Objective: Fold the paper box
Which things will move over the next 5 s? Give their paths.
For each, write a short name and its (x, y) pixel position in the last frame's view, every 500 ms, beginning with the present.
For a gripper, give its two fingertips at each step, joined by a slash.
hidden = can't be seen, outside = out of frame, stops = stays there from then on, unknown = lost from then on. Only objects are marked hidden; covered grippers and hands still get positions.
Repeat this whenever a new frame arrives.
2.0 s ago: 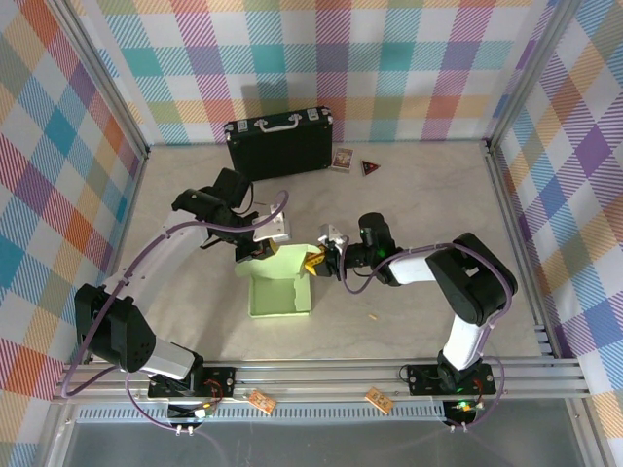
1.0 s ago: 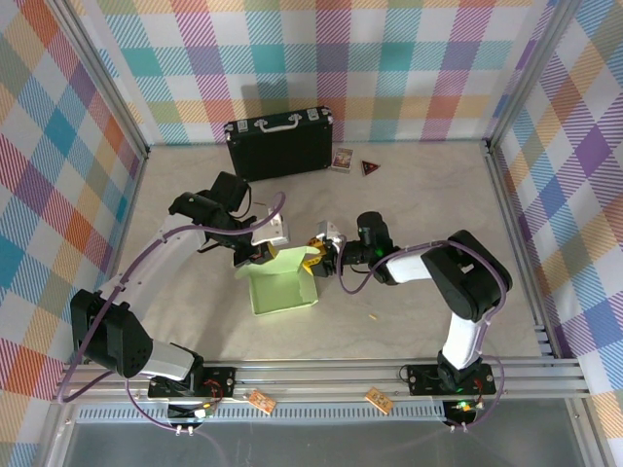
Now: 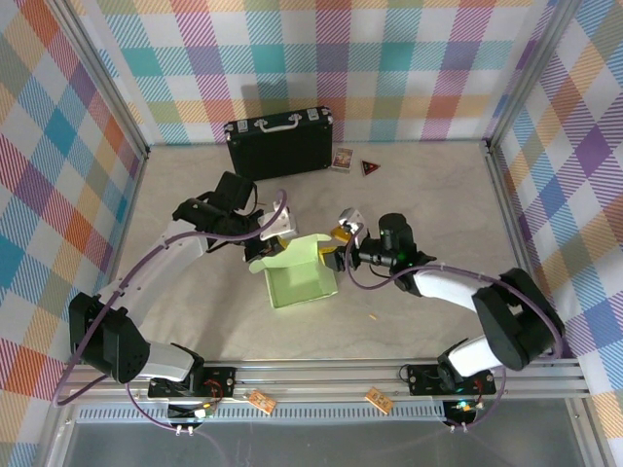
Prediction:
light green paper box: (297, 271) (302, 263) (301, 259) (304, 254) (313, 262) (321, 269) (323, 269) (322, 265) stops
robot's left gripper: (285, 247)/(285, 247) (290, 239)/(290, 239) (294, 242)/(295, 244) (190, 201)/(226, 200) (254, 241)/(275, 246) (284, 252)/(300, 272) (295, 265)/(305, 287) (287, 263)/(297, 284) (275, 246)/(286, 266) (287, 253)/(294, 274) (279, 244)/(288, 265)
robot's right gripper: (319, 252)/(331, 235) (333, 275)/(343, 270) (333, 264)/(333, 264) (337, 261)/(337, 261) (342, 260)/(342, 260) (342, 264)/(342, 263) (347, 260)/(347, 259) stops

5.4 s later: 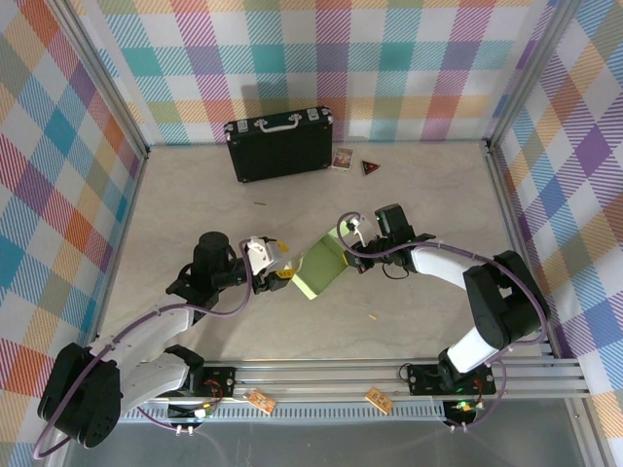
light green paper box: (320, 263) (323, 259) (327, 251) (328, 252) (325, 270) (324, 275) (324, 277) (324, 276) (325, 280) (327, 286) (329, 293)
robot's left gripper: (288, 251)/(295, 270) (302, 247)/(308, 261) (308, 241)/(310, 245) (310, 242)/(310, 242) (307, 258)/(307, 258) (306, 263)/(306, 263) (304, 265)/(304, 265) (302, 267)/(302, 267) (302, 273)/(302, 273) (304, 281)/(304, 281) (298, 277)/(301, 304)
robot's right gripper: (344, 256)/(345, 256) (345, 256)/(345, 256) (348, 259)/(348, 258) (348, 261)/(350, 260) (343, 253)/(360, 240) (376, 234)/(391, 232) (381, 222)/(389, 225) (345, 249)/(347, 249) (349, 252)/(356, 254) (355, 226)/(369, 227) (339, 284)/(357, 279)

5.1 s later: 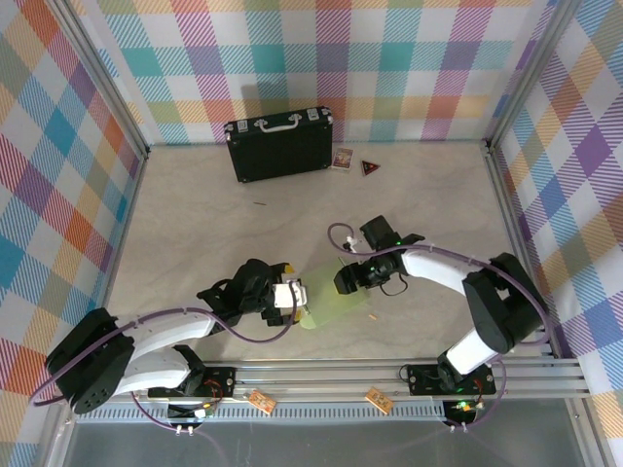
light green paper box: (329, 294) (322, 292) (314, 290) (318, 288) (316, 289) (316, 289) (316, 289) (315, 289) (317, 288) (319, 287) (323, 286)
robot's left gripper: (293, 274)/(299, 309) (242, 242)/(277, 252) (259, 298)/(283, 295) (270, 293)/(290, 290) (271, 291)/(291, 289) (272, 291)/(292, 288) (274, 290)/(294, 288) (276, 289)/(295, 288) (278, 287)/(297, 287) (280, 287)/(298, 287) (285, 287)/(302, 286)
robot's right gripper: (338, 289)/(356, 283) (332, 282)/(347, 278) (323, 285)/(338, 280) (338, 287)/(357, 282) (338, 300)/(352, 297) (340, 301)/(349, 299) (340, 300)/(348, 299) (339, 301)/(348, 299) (341, 297)/(351, 295) (343, 298)/(350, 296) (336, 289)/(355, 281)

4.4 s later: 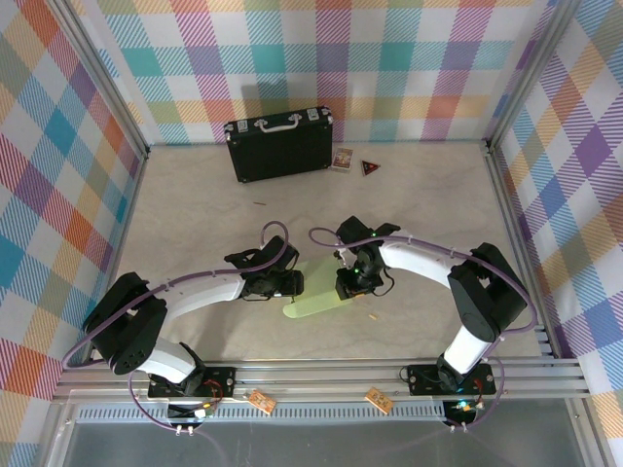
light green paper box: (318, 287) (322, 286) (325, 286) (326, 286) (323, 285) (316, 283) (315, 283) (313, 282) (312, 283) (311, 282) (307, 279)
robot's left gripper: (279, 287)/(298, 287) (283, 287)/(300, 287) (286, 287)/(303, 287) (288, 287)/(304, 287) (275, 287)/(301, 287) (257, 292)/(280, 290) (277, 306)/(298, 304) (285, 308)/(304, 305) (285, 308)/(297, 306) (285, 302)/(285, 302) (284, 300)/(284, 300)
robot's right gripper: (342, 298)/(351, 296) (337, 294)/(354, 288) (341, 289)/(355, 282) (344, 291)/(359, 286) (344, 294)/(354, 291) (339, 294)/(349, 291) (336, 293)/(346, 291) (334, 294)/(343, 293) (333, 296)/(341, 295) (333, 296)/(341, 295) (335, 296)/(346, 295)

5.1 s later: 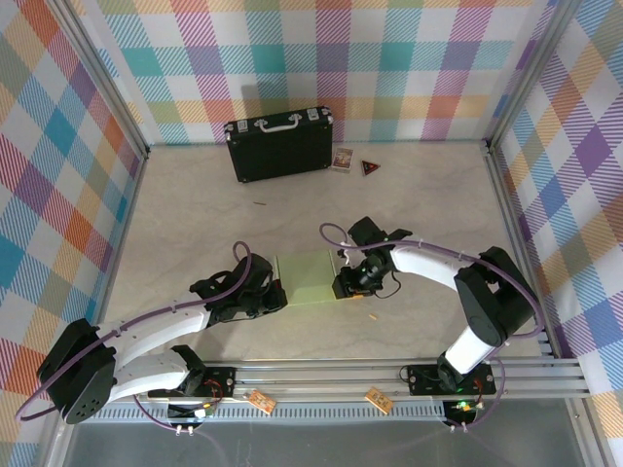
robot's left gripper: (284, 300)/(284, 300) (283, 300)/(283, 300) (283, 300)/(283, 300) (280, 304)/(280, 304) (251, 299)/(280, 294) (267, 304)/(279, 300) (278, 304)/(288, 301) (273, 304)/(285, 300) (280, 303)/(290, 299) stops
robot's right gripper: (336, 298)/(346, 297) (332, 295)/(342, 294) (330, 295)/(337, 295) (332, 295)/(332, 295) (331, 289)/(344, 287) (332, 287)/(339, 286) (331, 289)/(337, 288) (331, 289)/(337, 288) (331, 288)/(336, 288) (332, 287)/(337, 286) (330, 284)/(340, 282)

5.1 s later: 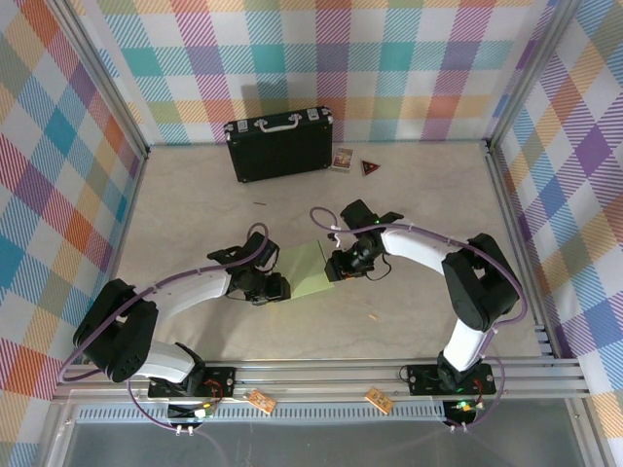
light green paper box: (302, 270) (301, 267) (298, 266) (297, 264) (295, 263) stops
robot's left gripper: (277, 298)/(286, 296) (275, 293)/(285, 291) (274, 292)/(284, 290) (271, 290)/(281, 288) (261, 262)/(273, 259) (273, 240)/(289, 241) (270, 241)/(286, 242) (271, 241)/(285, 243) (270, 241)/(285, 243) (265, 234)/(283, 234) (259, 222)/(277, 221)
robot's right gripper: (329, 280)/(338, 279) (324, 280)/(334, 279) (323, 279)/(331, 279) (322, 281)/(328, 280) (321, 280)/(327, 279) (321, 278)/(327, 278) (322, 275)/(326, 275) (323, 273)/(327, 271) (324, 263)/(335, 257) (329, 270)/(342, 262) (327, 264)/(342, 253)

